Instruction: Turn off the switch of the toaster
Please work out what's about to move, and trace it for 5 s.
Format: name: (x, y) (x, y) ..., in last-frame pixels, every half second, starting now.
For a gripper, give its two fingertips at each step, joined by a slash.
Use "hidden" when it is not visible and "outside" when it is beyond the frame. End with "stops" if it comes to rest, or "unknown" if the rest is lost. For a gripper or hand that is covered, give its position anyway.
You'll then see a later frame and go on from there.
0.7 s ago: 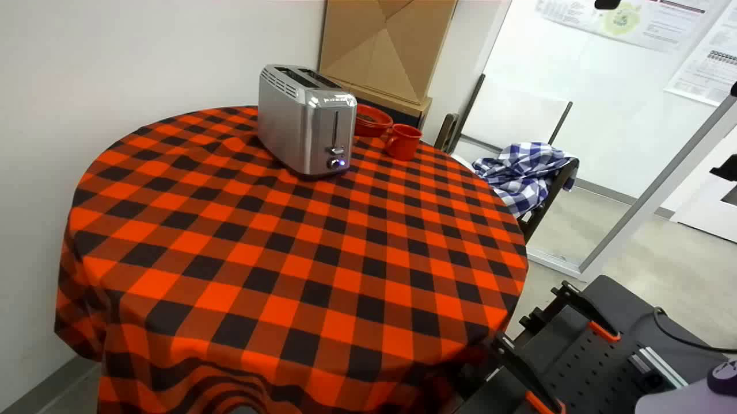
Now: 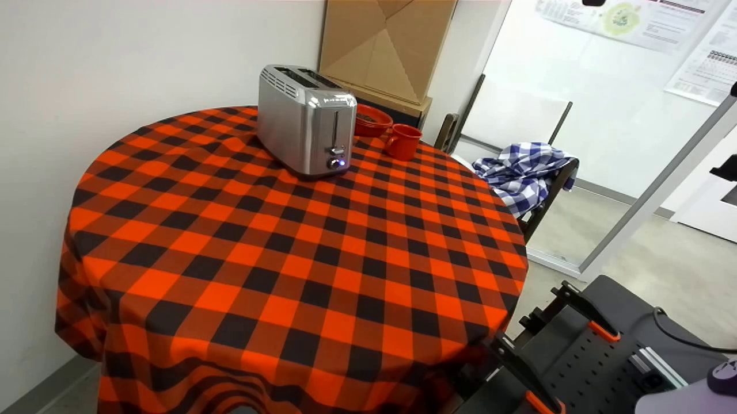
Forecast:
gripper: (591, 6)/outside (505, 42)/(485, 47) (463, 101)/(449, 114) (431, 140)/(419, 155) (408, 144)/(394, 160) (393, 152)/(377, 167) (381, 154)/(364, 169) (373, 153)/(355, 168) (368, 151)/(348, 166) stops

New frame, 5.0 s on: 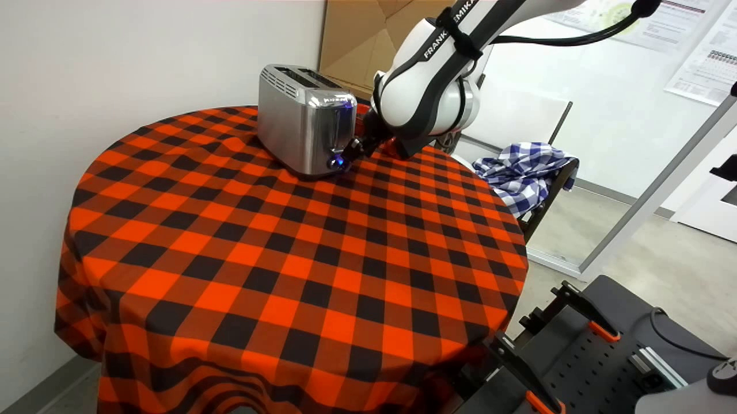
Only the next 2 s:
silver toaster lever: (336, 151) (340, 132) (342, 121) stops
gripper: (366, 155)/(345, 168) (366, 155)/(344, 167) (368, 152)/(346, 164) (357, 169)/(339, 175) (405, 177)/(387, 172)

